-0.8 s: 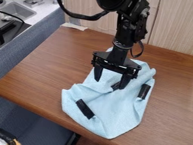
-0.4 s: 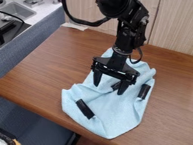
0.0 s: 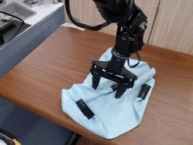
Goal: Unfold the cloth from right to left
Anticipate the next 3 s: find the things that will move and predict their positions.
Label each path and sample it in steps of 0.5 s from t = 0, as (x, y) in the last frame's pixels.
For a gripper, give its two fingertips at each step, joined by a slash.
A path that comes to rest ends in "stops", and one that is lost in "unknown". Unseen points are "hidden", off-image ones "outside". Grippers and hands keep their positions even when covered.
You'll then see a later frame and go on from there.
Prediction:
light blue cloth with black tape: (111, 94) (111, 94) (111, 94) (108, 94) (103, 92) (97, 91) (92, 89)
black robot gripper: (94, 89)/(117, 98) (96, 90)/(111, 96) (100, 90)/(104, 91) (85, 77)/(90, 78) (69, 79)/(78, 79) (53, 80)/(65, 79) (37, 81)/(53, 80)

